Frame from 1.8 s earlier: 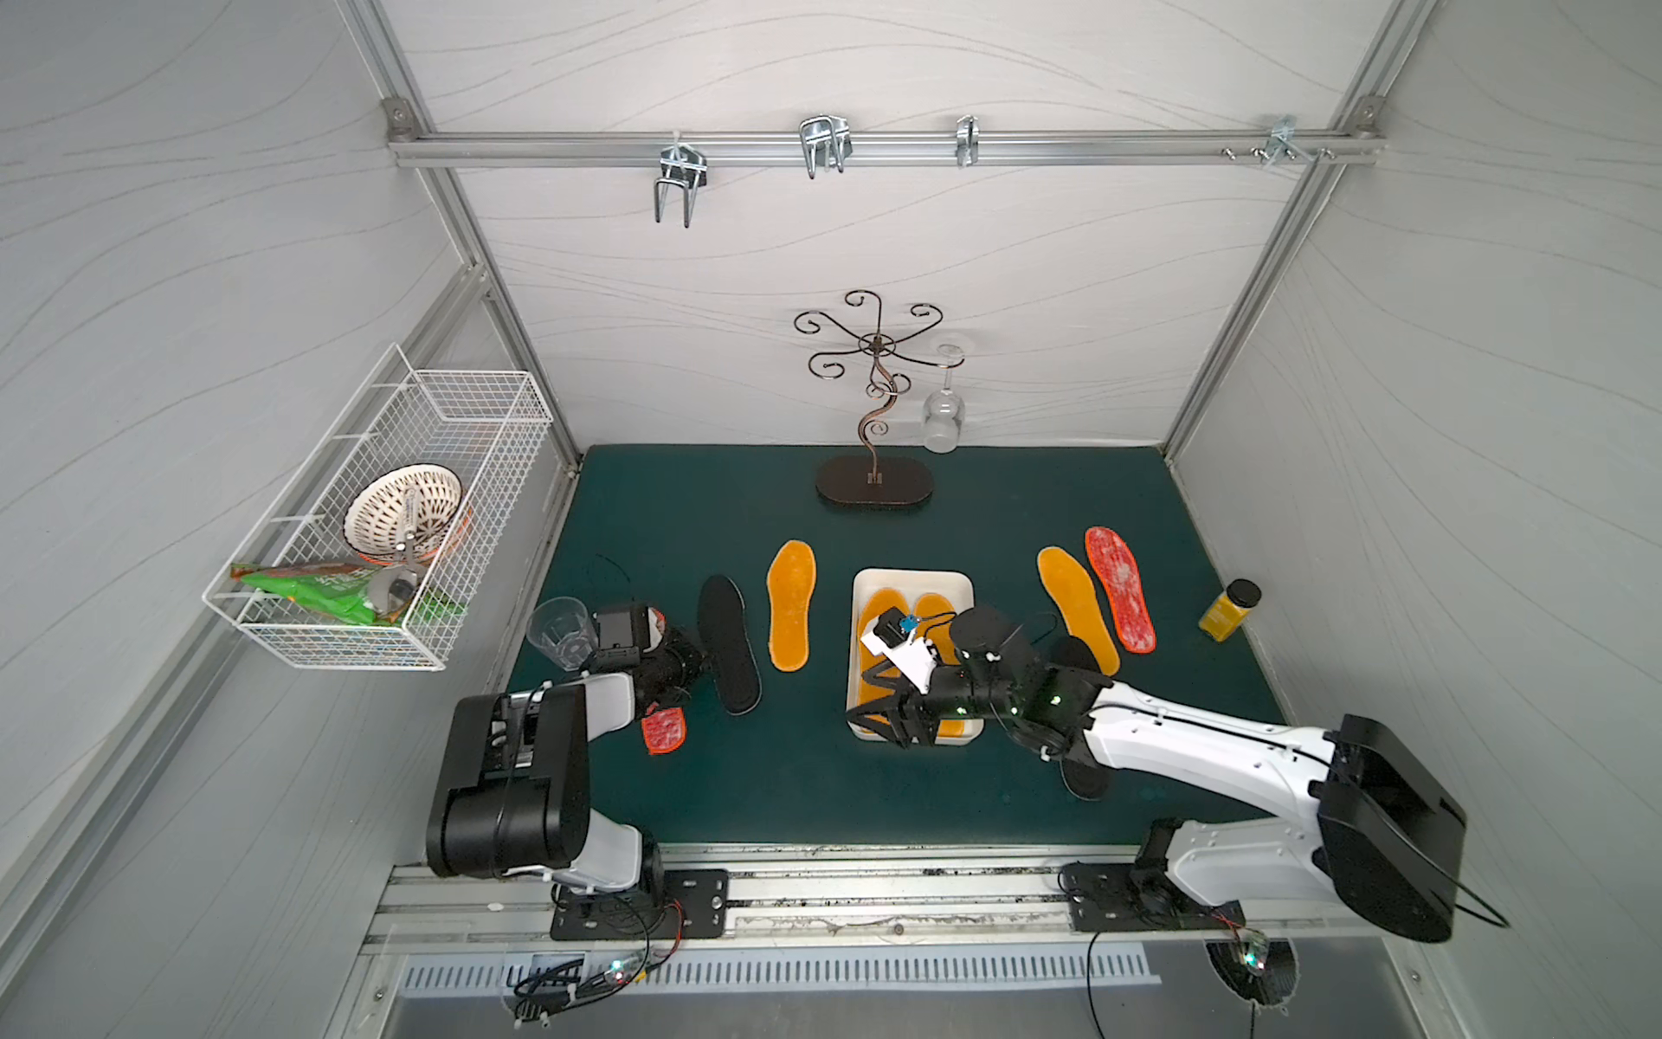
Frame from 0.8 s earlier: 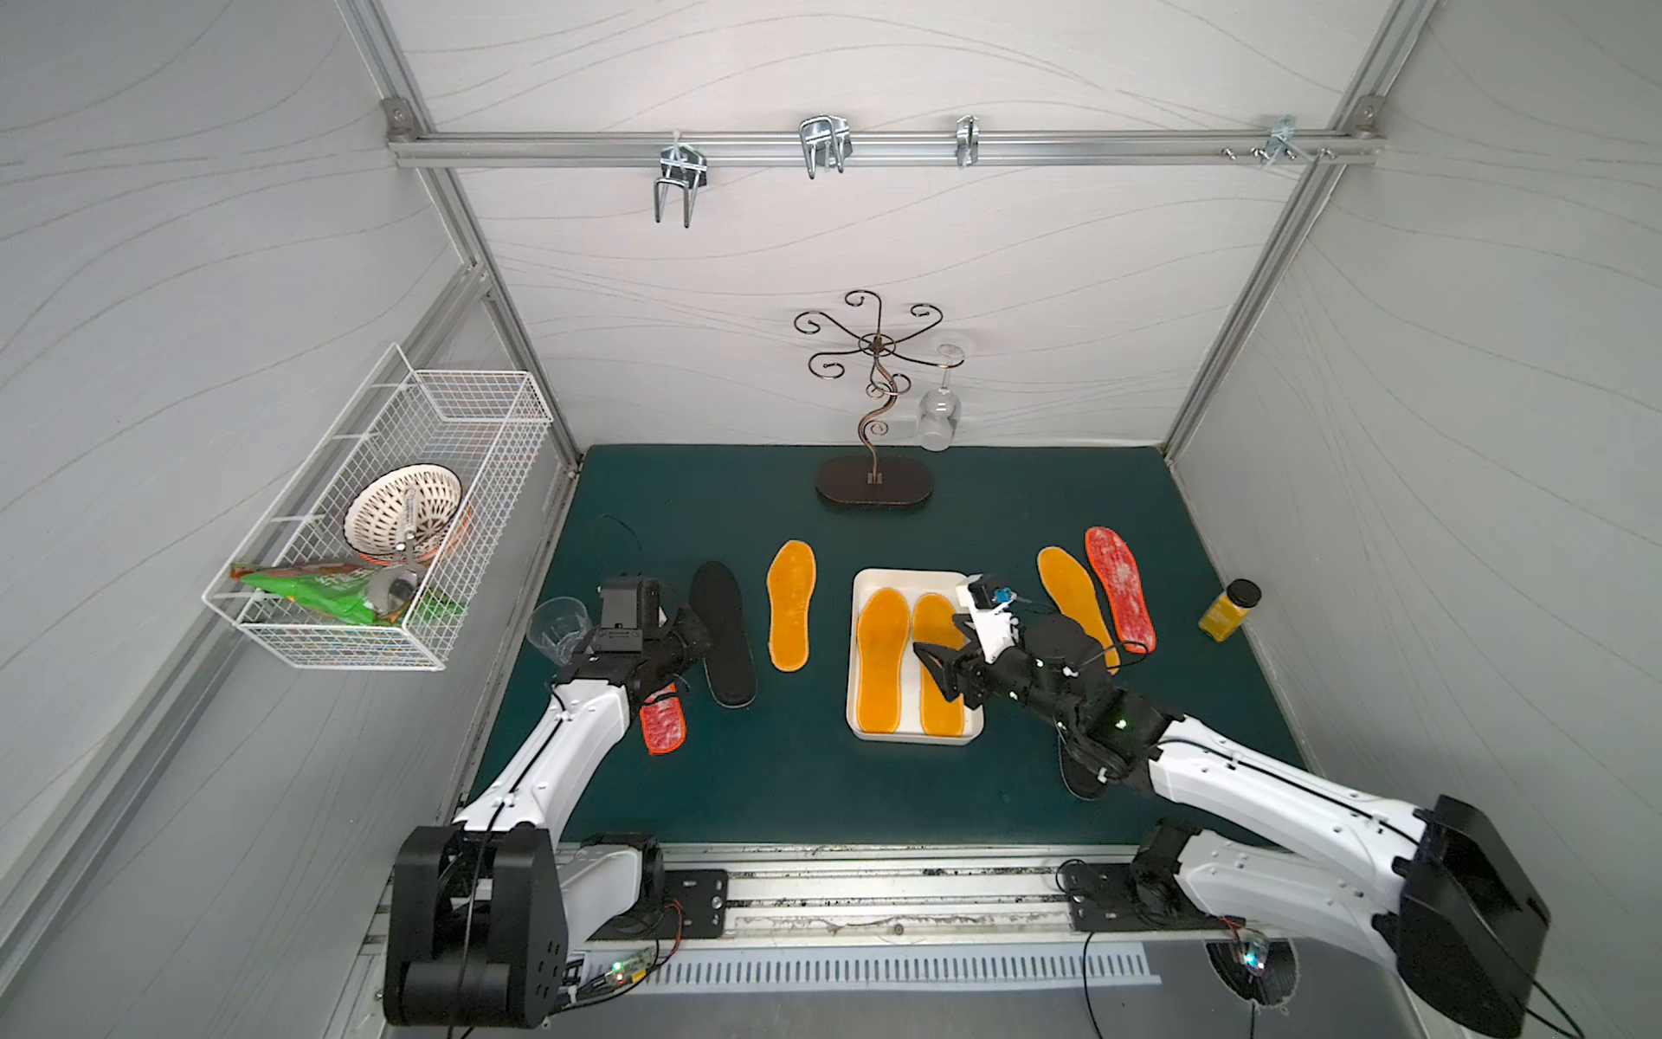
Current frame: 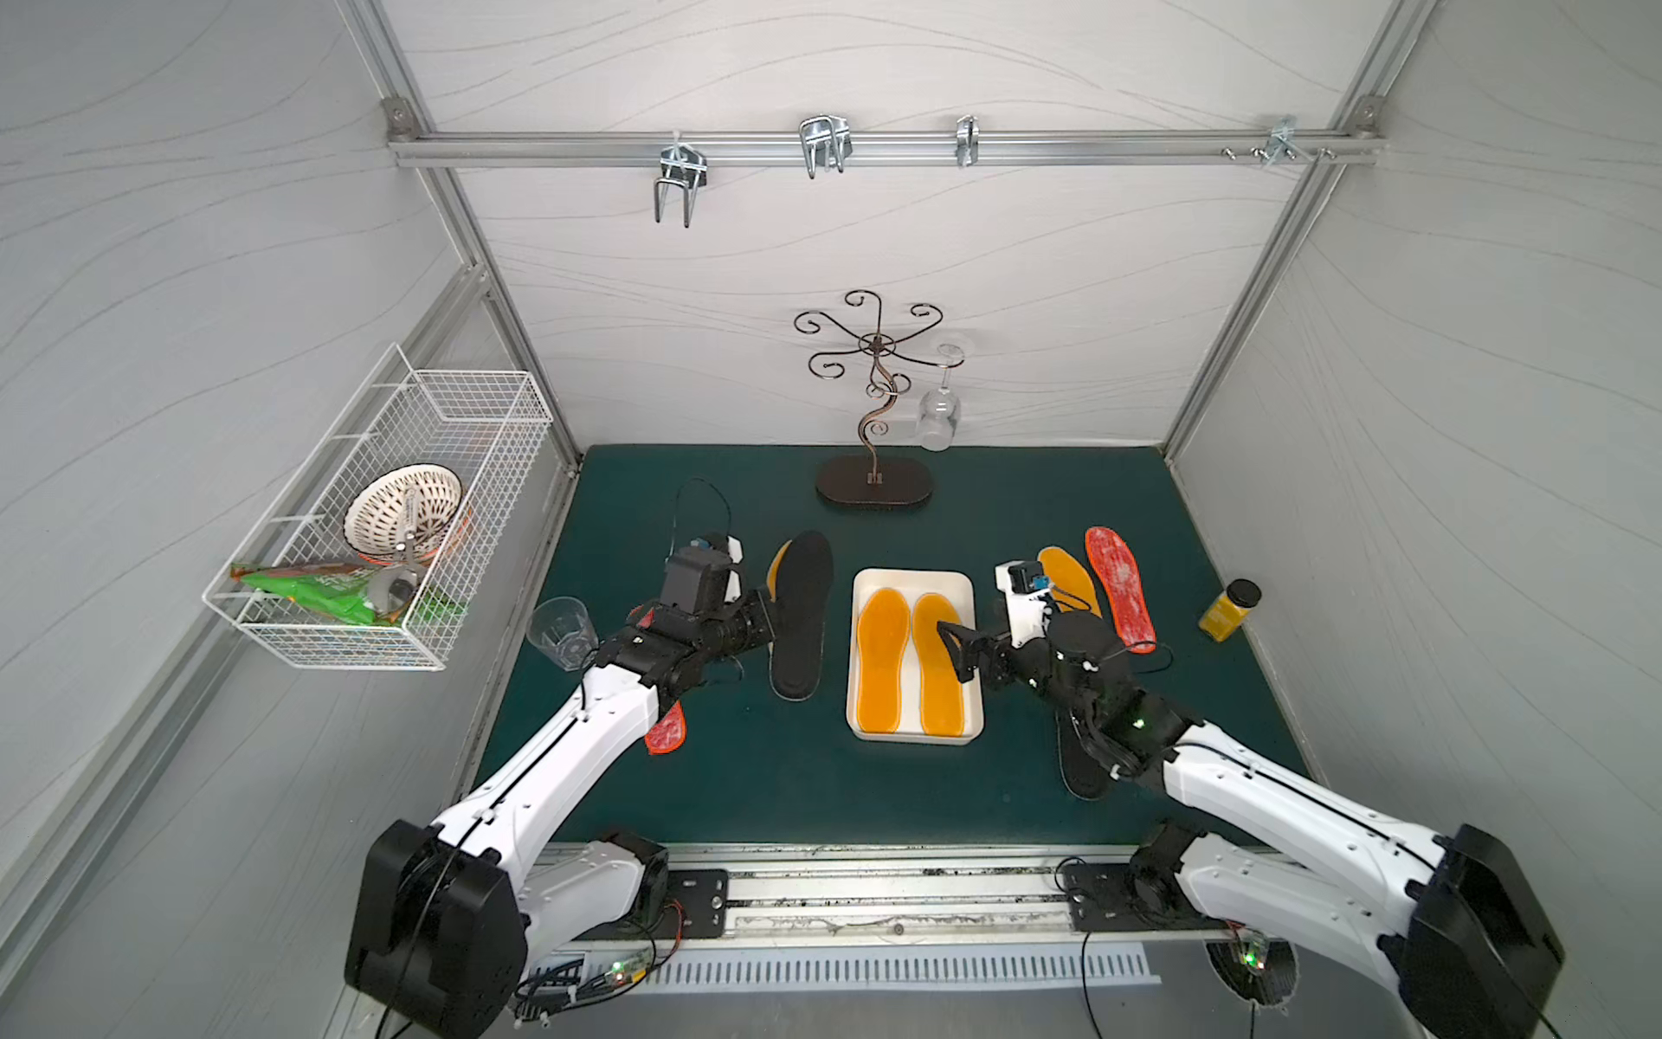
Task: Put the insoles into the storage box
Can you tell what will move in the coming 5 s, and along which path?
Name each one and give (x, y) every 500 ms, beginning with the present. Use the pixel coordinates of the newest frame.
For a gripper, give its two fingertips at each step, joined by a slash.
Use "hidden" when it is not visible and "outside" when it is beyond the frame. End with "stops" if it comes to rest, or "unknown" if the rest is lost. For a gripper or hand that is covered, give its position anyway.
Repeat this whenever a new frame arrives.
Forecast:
black insole: (802, 613) (841, 626) (880, 638) (883, 641) (882, 644) (879, 649) stops
robot's left gripper: (777, 610)/(777, 610) (835, 619)/(836, 619) (862, 634)/(863, 634) (862, 637)/(863, 637) (861, 642)/(861, 642) (853, 644)/(864, 640) (839, 627)/(854, 622) (781, 649)/(793, 644) (786, 666)/(797, 663) (799, 687)/(808, 684) (815, 684)/(824, 682)
robot's right gripper: (941, 624)/(996, 605) (961, 616)/(1018, 605) (962, 614)/(1019, 605) (963, 615)/(1020, 607) (964, 615)/(1020, 607) (964, 615)/(1020, 607) (964, 617)/(1017, 611) (894, 642)/(895, 642) (909, 687)/(910, 687) (906, 680)/(907, 680) (893, 684)/(894, 683)

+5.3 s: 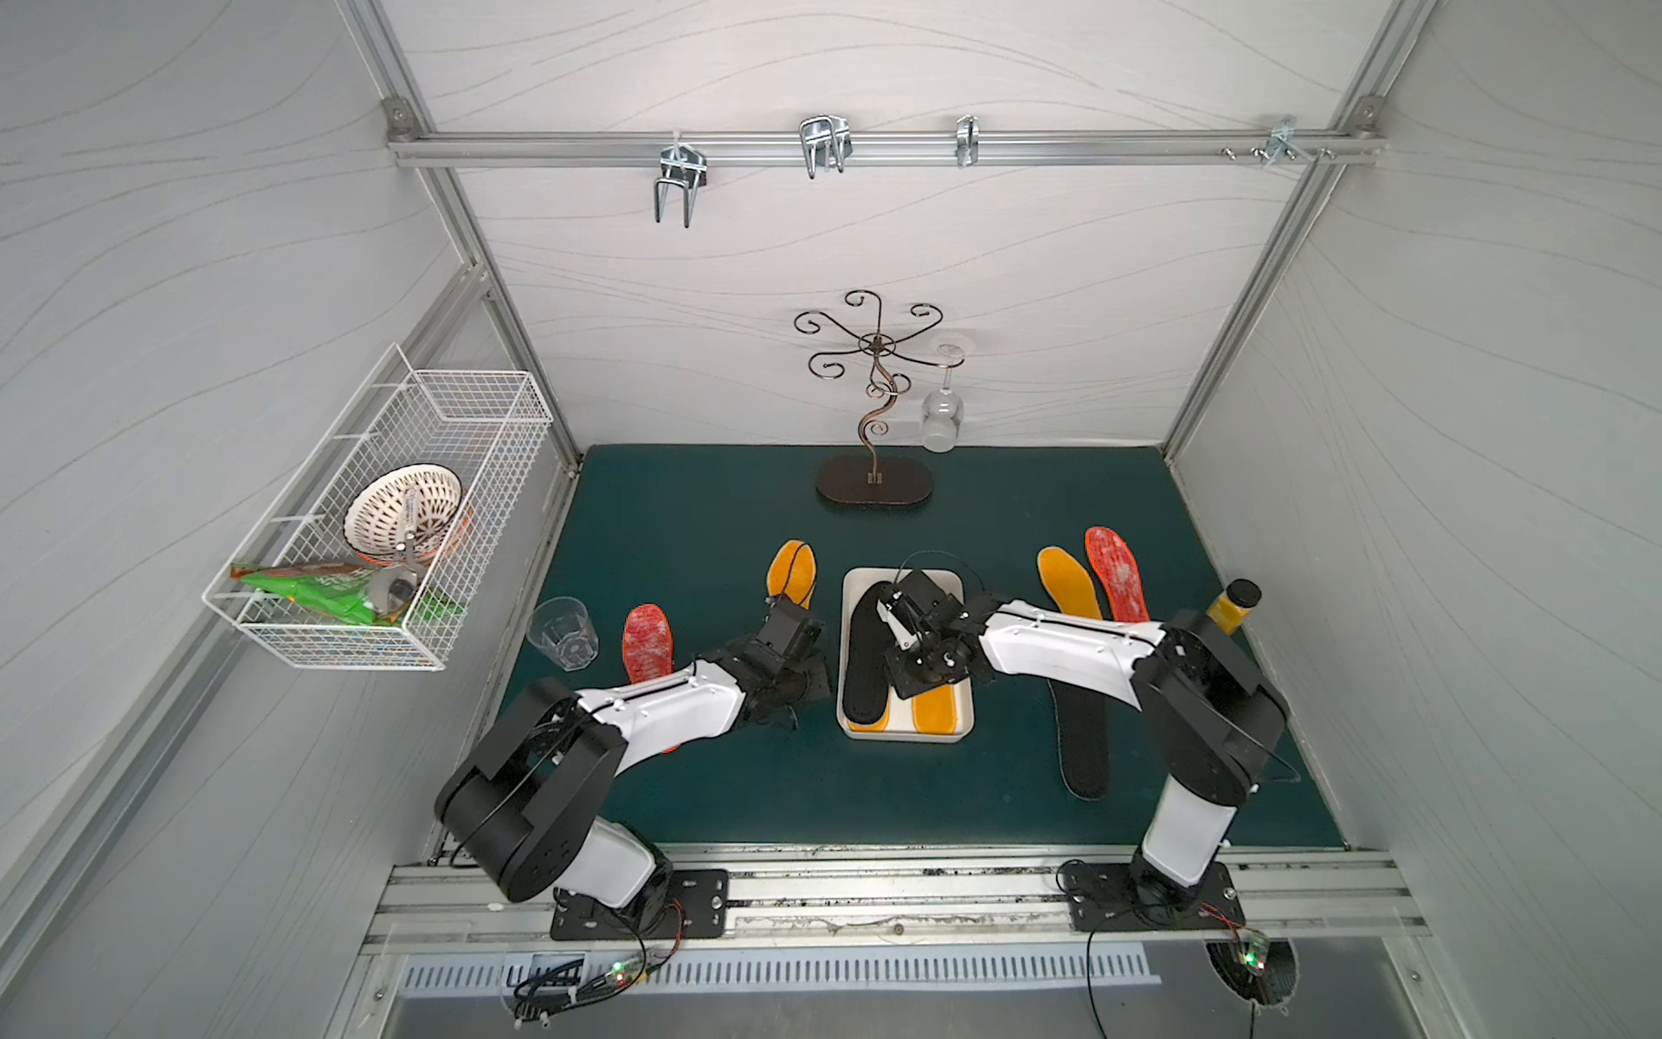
black insole: (1078, 714) (1078, 714) (1078, 714) (1051, 709) (1039, 704) (1035, 704) (1026, 704) stops
robot's left gripper: (813, 678)/(821, 676) (813, 658)/(828, 656) (888, 663)/(908, 668) (883, 662)/(903, 666) (884, 662)/(905, 666) (916, 673)/(936, 681) (914, 672)/(934, 681) (917, 675)/(938, 685) (918, 680)/(942, 692) (911, 674)/(938, 686) (907, 672)/(940, 687)
robot's right gripper: (897, 679)/(903, 676) (1027, 622)/(1055, 628) (1093, 692)/(1122, 714) (1056, 695)/(1062, 702) (1039, 681)/(1068, 702) (1042, 698)/(1064, 712) (1031, 704)/(1046, 715) (1035, 703)/(1060, 719) (1029, 709)/(1039, 714) (1037, 711)/(1038, 711) (1040, 701)/(1041, 701)

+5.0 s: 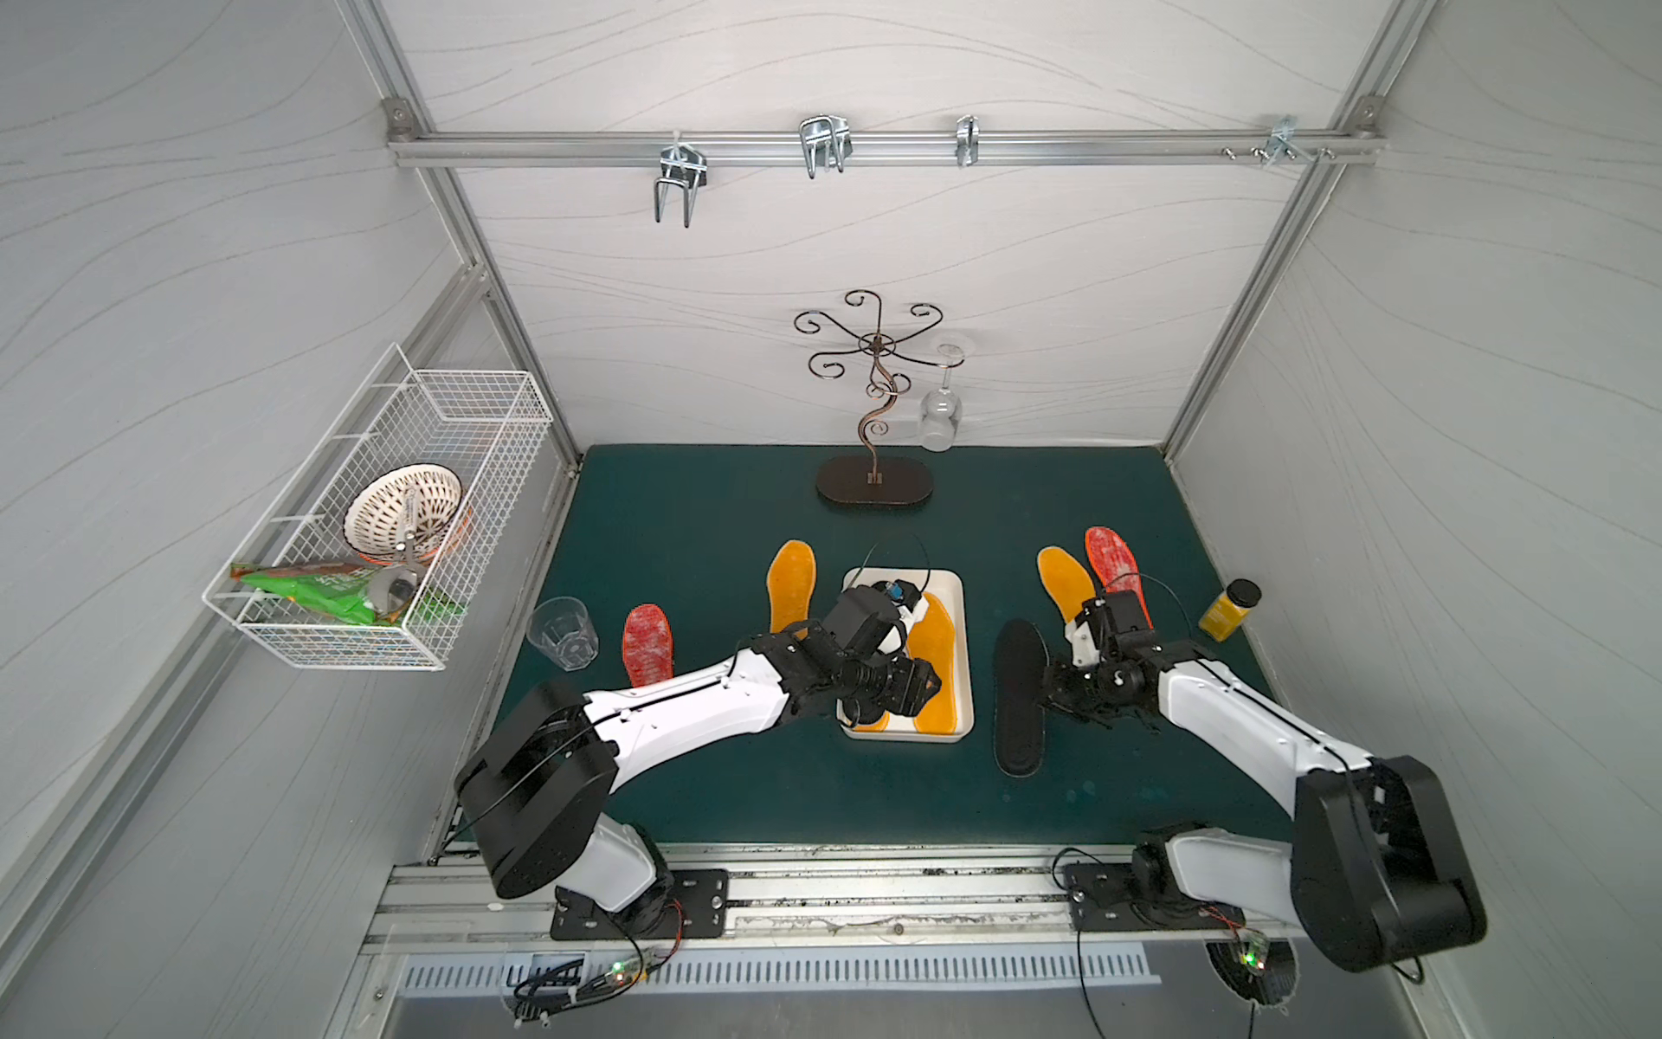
black insole: (1021, 696) (1018, 673) (987, 618) (957, 628) (933, 638) (935, 644) (938, 650) stops
robot's left gripper: (907, 672)/(940, 687) (882, 645)/(929, 661) (799, 632)/(840, 627) (781, 652)/(818, 643) (788, 661)/(827, 654) stops
robot's right gripper: (1040, 701)/(1041, 701) (1040, 675)/(1041, 676) (1006, 623)/(1007, 624) (950, 629)/(950, 629) (951, 641)/(952, 642) (952, 652)/(954, 652) (948, 653)/(960, 657) (950, 634)/(968, 637) (912, 670)/(913, 670) (919, 675)/(920, 675) (926, 664)/(927, 664)

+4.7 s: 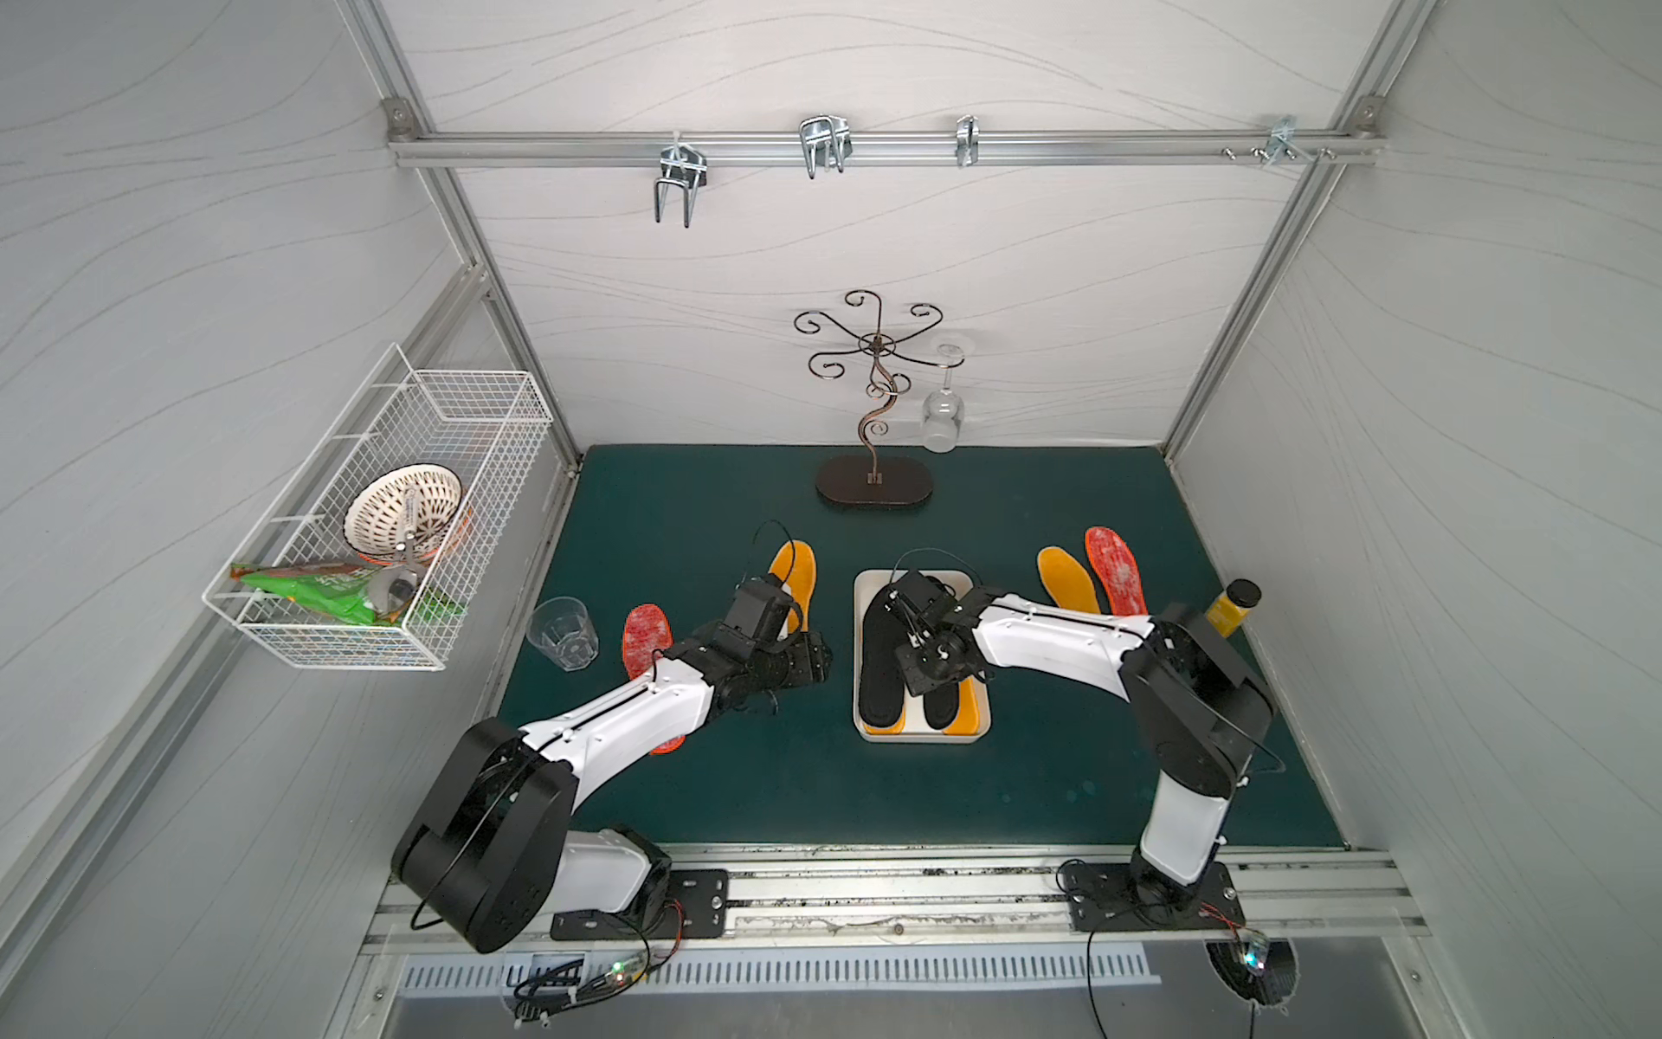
robot's left gripper: (792, 664)/(832, 656) (792, 666)/(832, 658) (790, 666)/(831, 659) (788, 666)/(829, 658) (784, 664)/(825, 655) (738, 622)/(763, 607) (744, 605)/(773, 586) (765, 604)/(786, 592) (774, 600)/(774, 600) stops
robot's right gripper: (924, 673)/(925, 672) (929, 661)/(930, 660) (917, 672)/(918, 672) (927, 674)/(927, 674) (913, 668)/(923, 665) (910, 627)/(924, 623) (885, 620)/(913, 609) (890, 614)/(920, 599) (894, 615)/(925, 599) (901, 609)/(934, 596) (907, 606)/(940, 595)

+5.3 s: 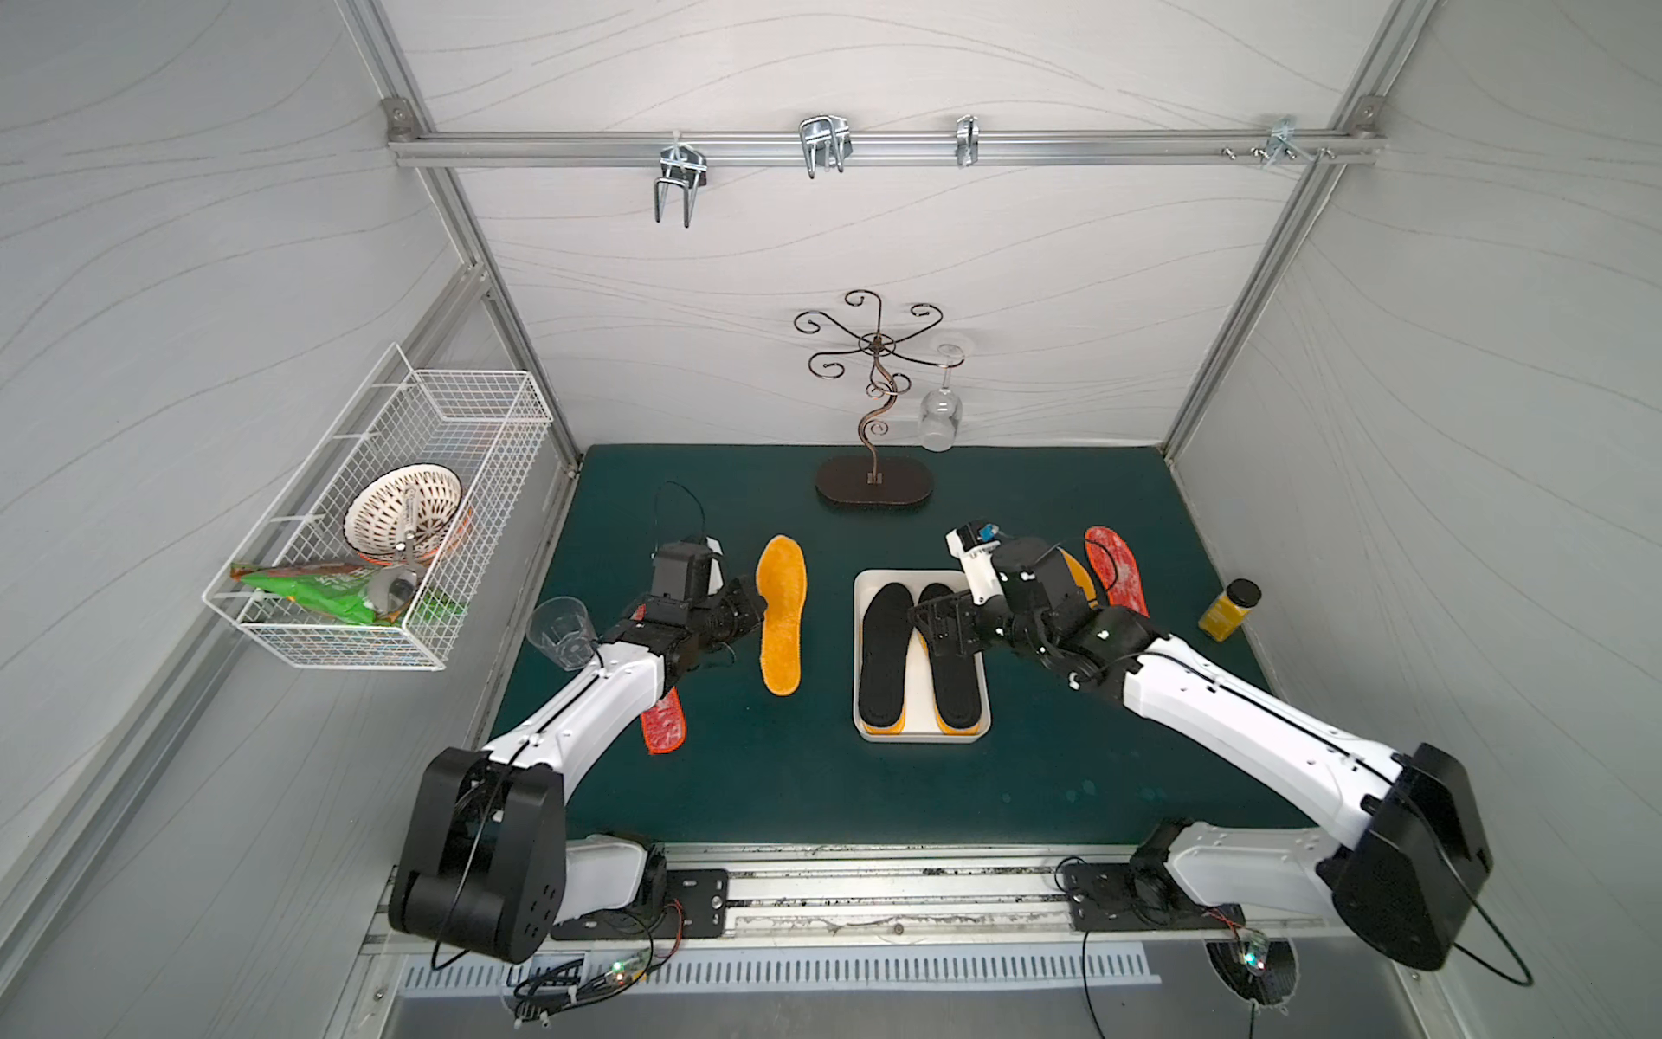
yellow insole: (782, 613) (816, 626) (858, 628) (879, 637) (884, 647) stops
robot's left gripper: (765, 603)/(765, 603) (800, 616)/(800, 616) (846, 618)/(847, 617) (863, 627)/(863, 627) (868, 636)/(868, 636) (871, 637)/(872, 637) (872, 637)/(873, 637) (864, 643)/(872, 639) (840, 634)/(856, 628) (821, 625)/(846, 626) (871, 637)/(897, 642)
robot's right gripper: (912, 613)/(962, 598) (955, 611)/(1018, 599) (973, 610)/(1039, 602) (977, 613)/(1042, 604) (977, 612)/(1042, 604) (977, 612)/(1042, 605) (976, 613)/(1041, 605) (974, 612)/(1039, 605) (966, 618)/(1022, 610) (1006, 586)/(1042, 594) (1057, 613)/(1086, 624)

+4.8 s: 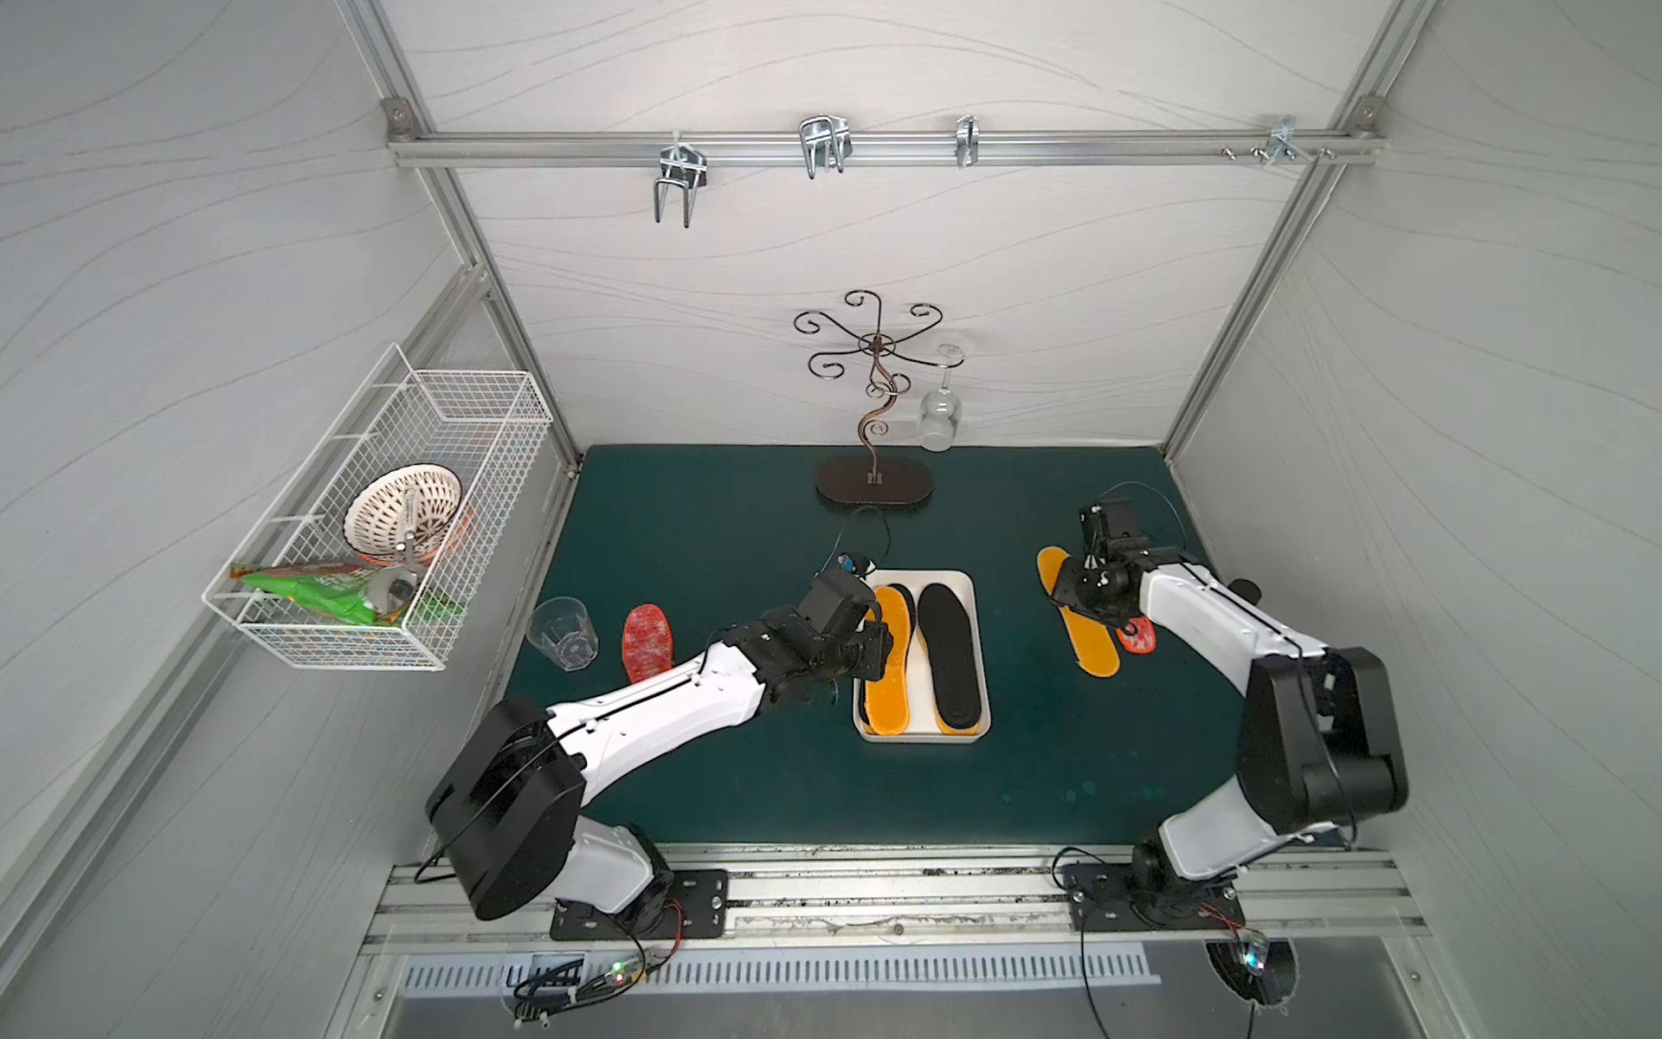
yellow insole: (1078, 610) (1062, 608) (1033, 637) (1015, 657) stops
robot's left gripper: (864, 635)/(890, 639) (868, 631)/(894, 636) (860, 624)/(887, 628) (853, 622)/(883, 626) (908, 607)/(945, 616) (926, 601)/(961, 611) (918, 602)/(953, 610) (899, 610)/(935, 619) stops
robot's right gripper: (1057, 592)/(1090, 605) (1041, 617)/(1065, 629) (991, 651)/(1016, 670) (1029, 581)/(1066, 604) (1054, 610)/(1087, 635) (1045, 622)/(1077, 645) (1039, 641)/(1052, 651) (1023, 630)/(1050, 646) (1015, 639)/(1042, 649) (1019, 646)/(1033, 650) (1040, 653)/(1040, 653)

